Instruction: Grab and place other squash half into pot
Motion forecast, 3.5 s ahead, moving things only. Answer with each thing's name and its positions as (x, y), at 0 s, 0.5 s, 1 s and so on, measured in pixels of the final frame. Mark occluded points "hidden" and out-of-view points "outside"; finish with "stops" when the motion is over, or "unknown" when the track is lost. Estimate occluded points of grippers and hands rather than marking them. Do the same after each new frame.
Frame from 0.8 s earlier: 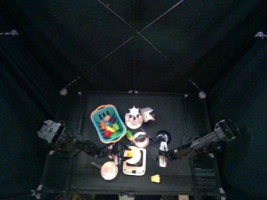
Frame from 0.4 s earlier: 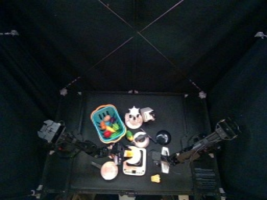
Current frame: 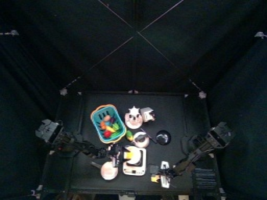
yellow squash half: (156, 179) (156, 179) (156, 179) (156, 179) (152, 172) (140, 162) hidden hidden
robot's left gripper: (126, 156) (125, 157) (122, 158) (120, 157) stops
robot's right gripper: (158, 178) (157, 178) (157, 178) (157, 177) (153, 171) (138, 155) (135, 156) (136, 155)

